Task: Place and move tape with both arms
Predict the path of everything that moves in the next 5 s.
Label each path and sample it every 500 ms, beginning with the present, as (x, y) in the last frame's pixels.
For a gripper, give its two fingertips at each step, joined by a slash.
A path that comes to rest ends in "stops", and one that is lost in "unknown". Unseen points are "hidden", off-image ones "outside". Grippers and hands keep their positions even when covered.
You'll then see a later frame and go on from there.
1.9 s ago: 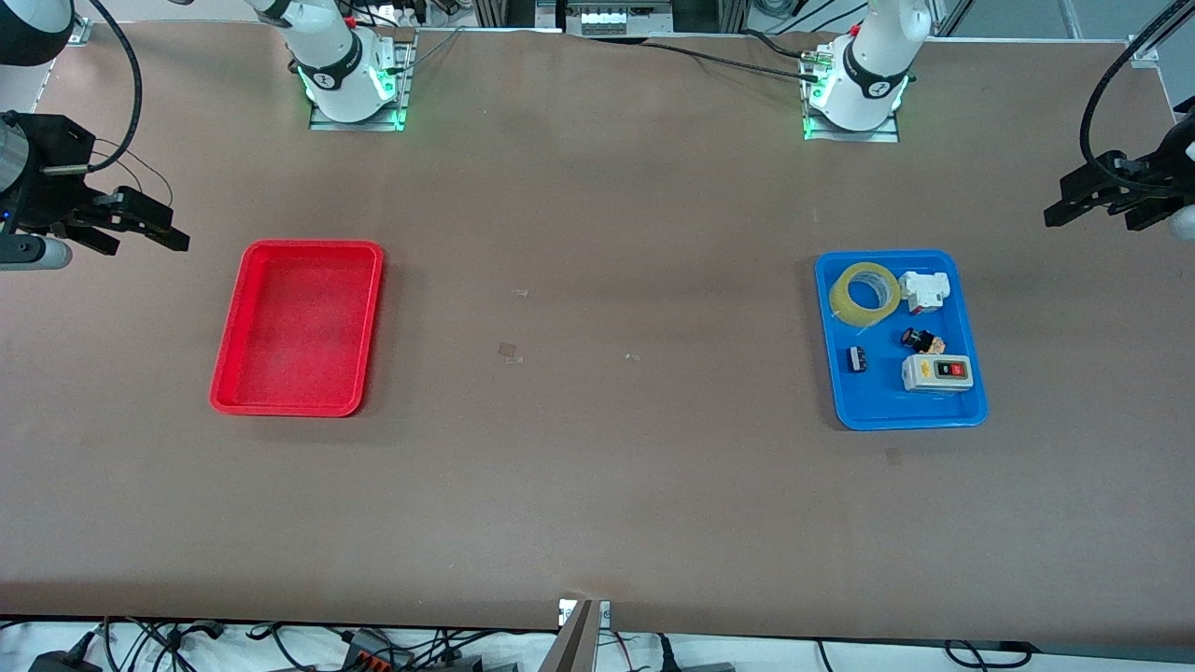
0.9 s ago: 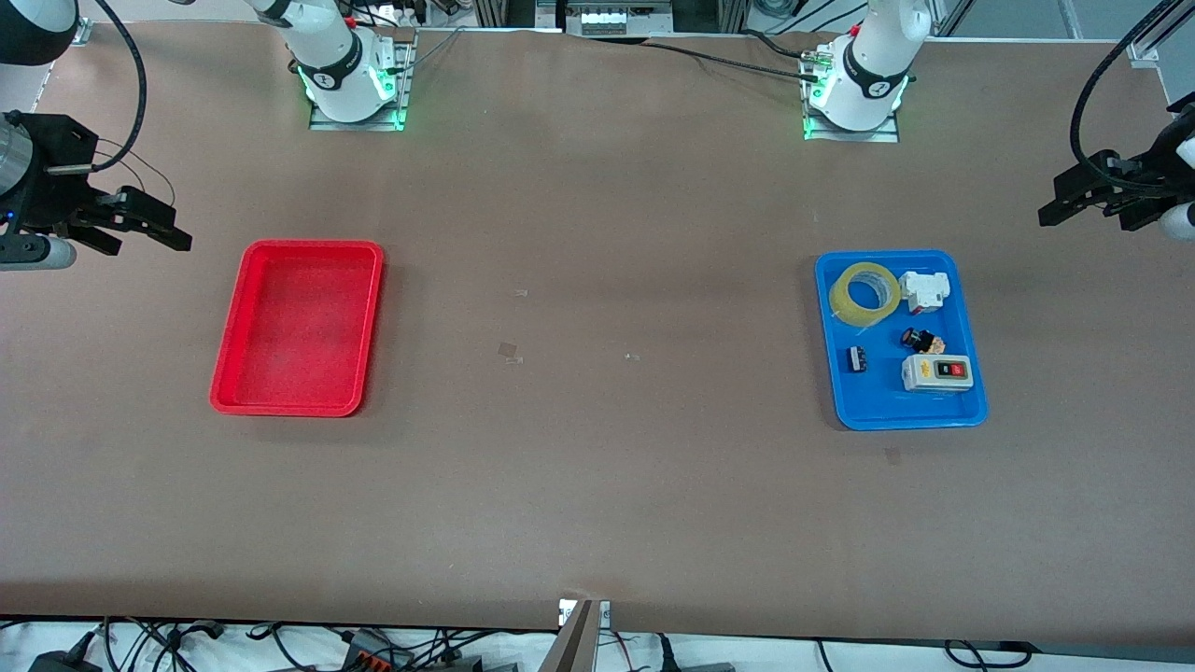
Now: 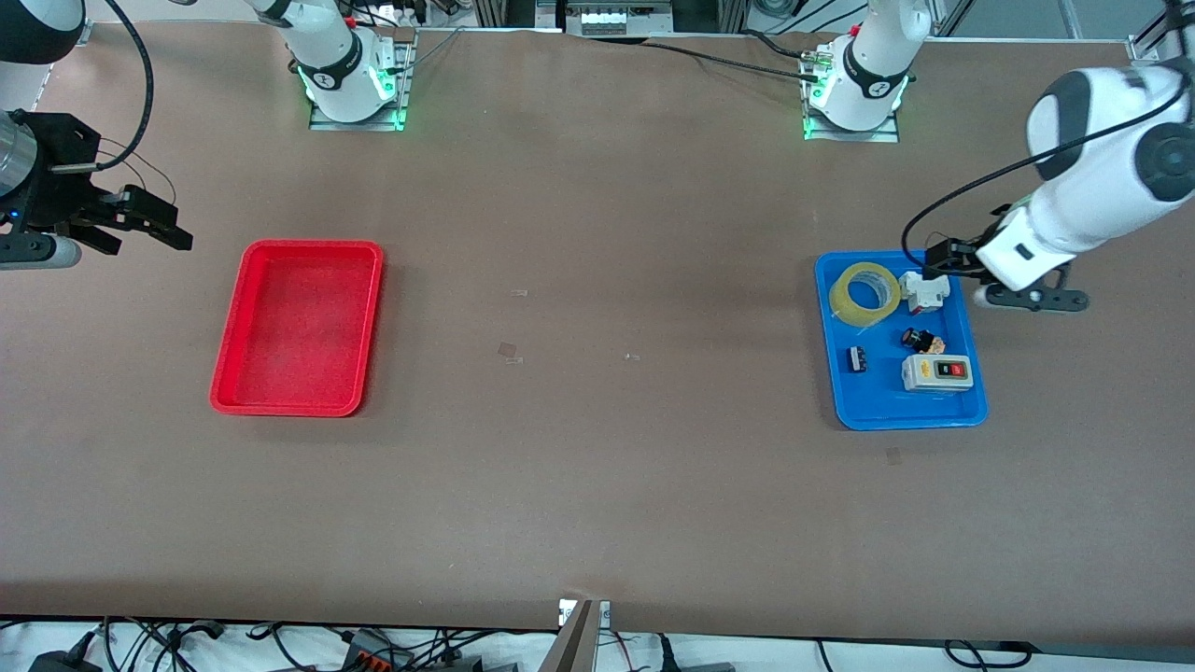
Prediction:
yellow tape roll: (864, 293) (864, 293) (864, 293) (863, 285) (801, 287) (650, 293) (573, 290) stops
robot's left gripper: (929, 272)/(986, 277) (889, 272)/(938, 277) (871, 286)/(913, 290) (894, 275)/(905, 276) (842, 279)/(853, 278) (655, 291)/(665, 287) (578, 271)/(591, 263) (603, 290)/(647, 262) (790, 293)/(846, 265) (977, 256)/(1041, 245) (1014, 224)/(1085, 222)
robot's right gripper: (108, 243)/(179, 240) (107, 243)/(178, 240) (107, 243)/(178, 240) (107, 243)/(178, 240) (106, 243)/(177, 240) (105, 243)/(176, 240) (106, 243)/(177, 241) (110, 245)/(181, 242) (130, 252)/(200, 248) (261, 273)/(324, 257) (419, 302)/(474, 285)

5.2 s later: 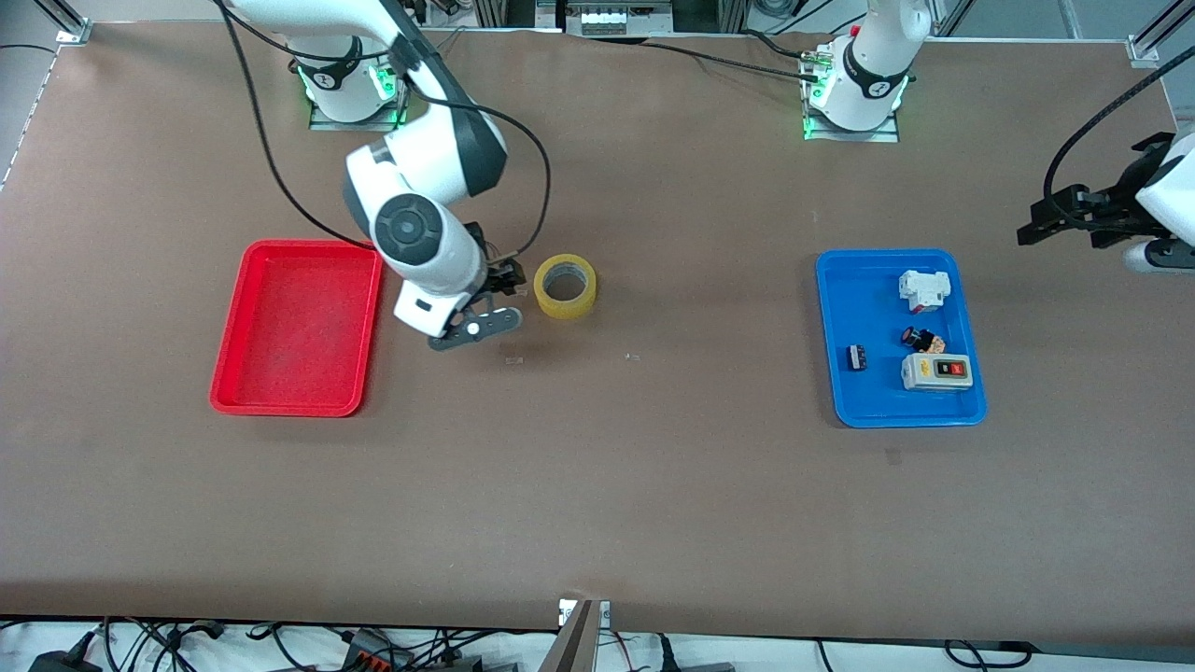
yellow tape roll: (566, 286) (566, 286) (566, 286) (566, 290) (568, 297) (445, 328) (314, 332) (304, 321) stops
robot's left gripper: (1030, 235)/(1103, 238) (1046, 271)/(1127, 282) (1038, 252)/(1118, 264) (1038, 250)/(1117, 262) (1035, 249)/(1112, 255) (1030, 238)/(1106, 243) (1034, 238)/(1111, 242) (1041, 238)/(1120, 241) (1040, 237)/(1118, 241) (1033, 235)/(1111, 240) (1030, 233)/(1108, 238)
robot's right gripper: (456, 304)/(508, 288) (502, 290)/(551, 279) (513, 296)/(560, 286) (521, 294)/(558, 285) (534, 298)/(545, 296) (378, 334)/(390, 335) (275, 329)/(287, 329) (267, 315)/(278, 316) (258, 314)/(287, 316) (181, 299)/(244, 302) (96, 300)/(171, 305)

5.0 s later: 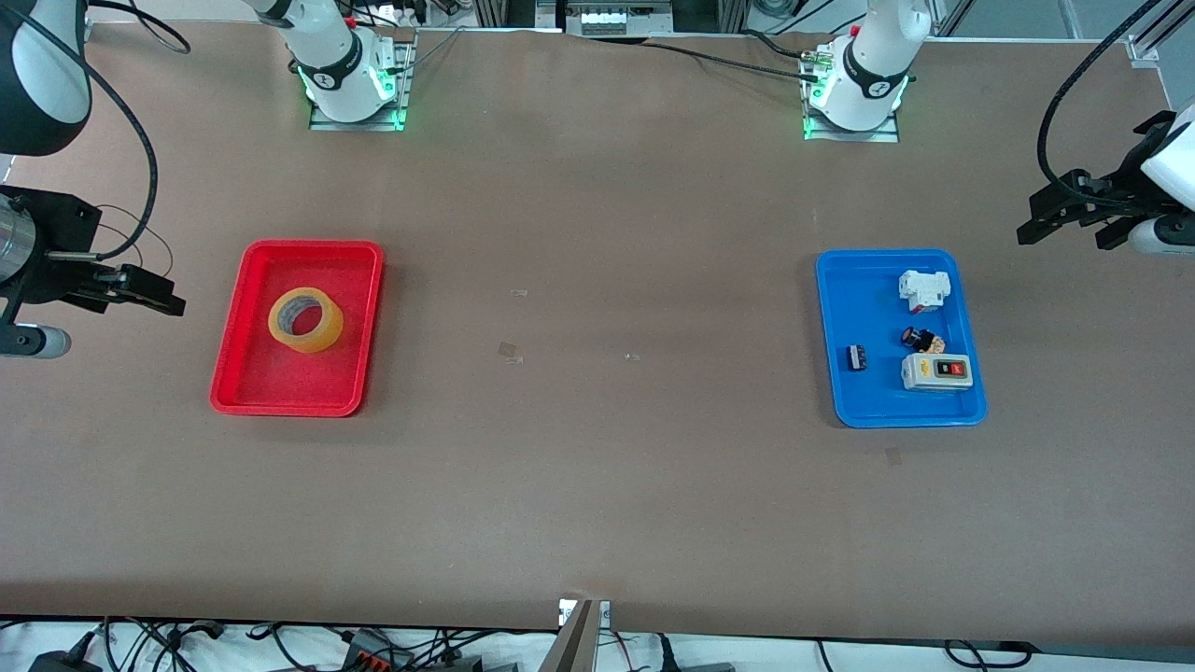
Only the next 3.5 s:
robot's right gripper: (97, 300)/(172, 306) (85, 305)/(157, 309) (66, 306)/(139, 309) (74, 304)/(146, 306) (99, 255)/(168, 256) stops

